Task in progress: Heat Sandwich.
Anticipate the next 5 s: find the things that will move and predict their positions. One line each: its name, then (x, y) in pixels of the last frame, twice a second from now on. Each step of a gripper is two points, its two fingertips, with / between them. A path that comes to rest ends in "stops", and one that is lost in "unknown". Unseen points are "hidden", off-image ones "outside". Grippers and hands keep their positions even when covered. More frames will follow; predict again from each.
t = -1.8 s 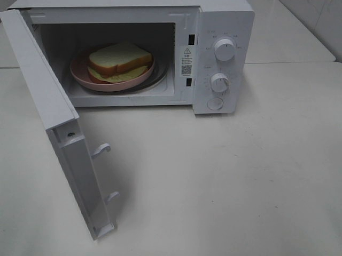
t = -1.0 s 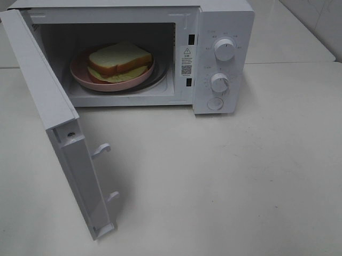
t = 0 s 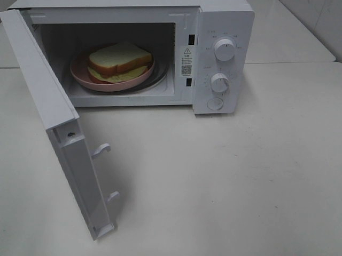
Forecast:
white microwave door: (58, 122) (58, 122) (58, 122) (58, 122) (58, 122) (58, 122) (58, 122) (58, 122) (58, 122) (75, 102) (93, 83)
left gripper: outside outside outside outside outside outside outside outside (6, 79)/(9, 83) (48, 77)/(51, 81) (90, 75)/(93, 79)

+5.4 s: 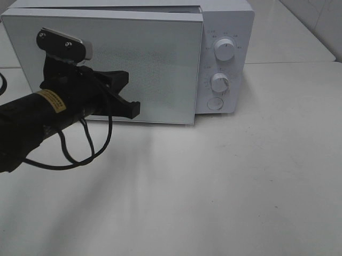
left gripper: (123, 74)/(127, 77) (139, 62)/(143, 65) (155, 50)/(159, 52) (169, 46)/(173, 49) (165, 42)/(169, 45) (165, 44)/(169, 47) (164, 46)/(168, 49) (152, 79)/(155, 82) (143, 136)/(145, 140) (111, 163)/(110, 167) (51, 160)/(47, 167)

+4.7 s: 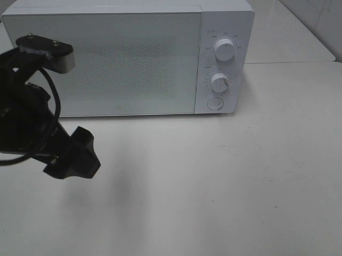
left gripper: (98, 165)/(95, 171) (36, 158)/(31, 166) outside outside outside outside outside outside outside outside outside

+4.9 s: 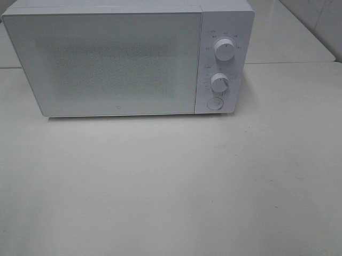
right gripper: outside outside outside outside outside outside (240, 97)/(288, 97) (222, 98)/(272, 99) (219, 85)/(268, 87) (214, 81)/(259, 83) (204, 85)/(245, 86)

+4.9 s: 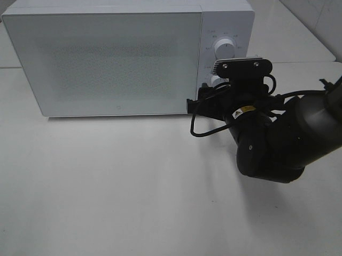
right gripper: (205, 86)/(246, 87) (202, 84)/(241, 85) (206, 83)/(235, 84) (212, 82)/(228, 83) (212, 82)/(228, 83) (212, 80)/(228, 85) (214, 78)/(226, 88) (217, 76)/(222, 89) (221, 75)/(219, 91) stops

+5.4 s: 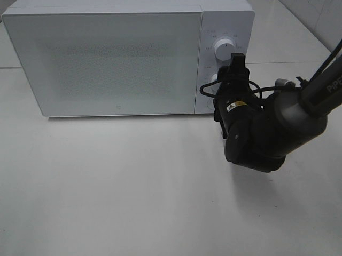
right gripper: (222, 70)/(218, 99) (221, 69)/(220, 106) (204, 89)/(226, 118) (217, 107)/(232, 118) (252, 116)/(262, 120) (310, 114)/(316, 124) outside outside outside outside outside

